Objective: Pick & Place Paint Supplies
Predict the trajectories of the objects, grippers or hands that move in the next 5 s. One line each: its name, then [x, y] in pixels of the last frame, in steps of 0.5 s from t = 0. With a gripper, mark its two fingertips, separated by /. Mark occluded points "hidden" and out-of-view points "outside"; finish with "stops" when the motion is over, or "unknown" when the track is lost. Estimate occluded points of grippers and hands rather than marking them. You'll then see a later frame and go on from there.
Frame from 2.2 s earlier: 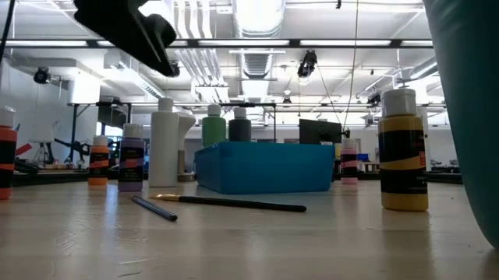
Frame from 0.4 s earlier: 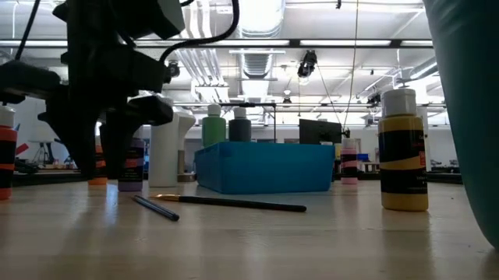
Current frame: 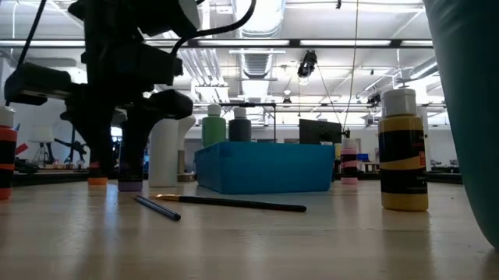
dark blue paintbrush: [157, 208] [157, 208] [157, 208] [157, 208] [157, 208] [156, 208] [159, 207] [169, 203] [177, 187] [184, 166] hidden
robot's left gripper: [132, 173]/[109, 174] [142, 175]/[120, 178] [134, 199]/[111, 202] [147, 200]/[124, 203] [127, 202]/[106, 204] [128, 202]/[107, 204] [136, 202]/[120, 204] [136, 202]/[135, 202] [149, 173]/[148, 173] [170, 93]/[170, 93] outside

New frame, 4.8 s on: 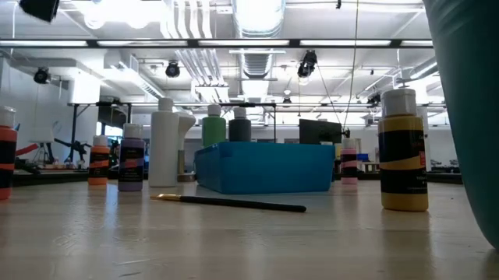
dark blue paintbrush: hidden hidden hidden hidden hidden hidden hidden [180, 16] [189, 11] hidden hidden
robot's left gripper: outside outside outside outside outside outside outside outside outside [168, 3]/[167, 7] outside

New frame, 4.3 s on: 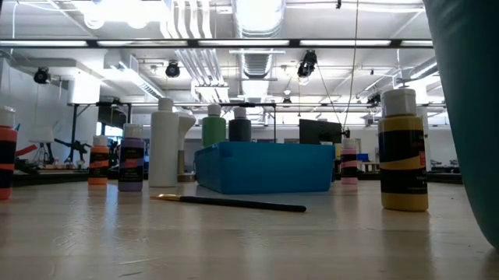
robot's left gripper: outside [162, 21]/[154, 15] outside outside outside outside outside outside outside [149, 46]/[136, 31] [147, 51]/[131, 39]

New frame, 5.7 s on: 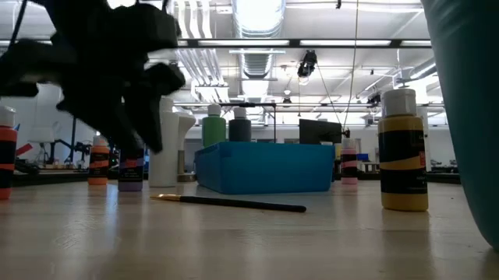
thick black paintbrush with gold ferrule: [228, 203] [228, 203] [228, 203] [228, 203] [224, 202] [223, 202] [221, 202] [219, 193] [218, 184] [238, 136] [272, 63]
robot's left gripper: [159, 149]/[139, 154] [161, 177]/[143, 182] [164, 179]/[146, 182] [161, 197]/[142, 201] [146, 199]/[124, 202] [140, 200]/[118, 203] [142, 200]/[126, 201] [137, 208]/[131, 210] [126, 195]/[126, 195] [171, 84]/[170, 84] outside

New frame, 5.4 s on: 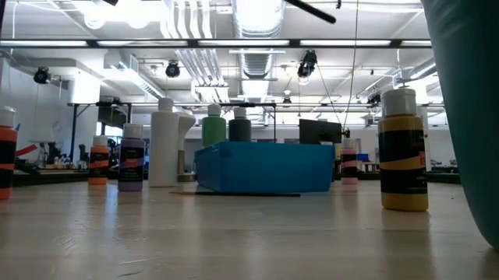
thick black paintbrush with gold ferrule: [300, 5] [294, 8] [301, 9] [308, 14] [305, 21] [313, 26] hidden hidden hidden hidden hidden
large teal cup: [469, 116] [469, 116] [469, 116] [469, 116] [469, 116] [469, 116] [469, 116] [469, 116] [469, 116] [466, 118] [461, 123]
robot's right gripper: outside outside outside outside/[252, 10] outside outside outside outside outside outside outside

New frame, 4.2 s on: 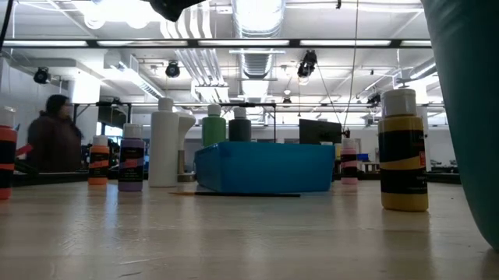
large teal cup: [469, 116] [464, 120] [459, 124] [453, 128] [444, 132] stops
robot's left gripper: outside outside outside [234, 1]/outside [228, 24]/[226, 13] [181, 97]/[171, 93] [166, 121]/[151, 122] [173, 173]/[159, 176] [174, 196]/[161, 199] [173, 197]/[167, 198] [164, 200]/[164, 200]

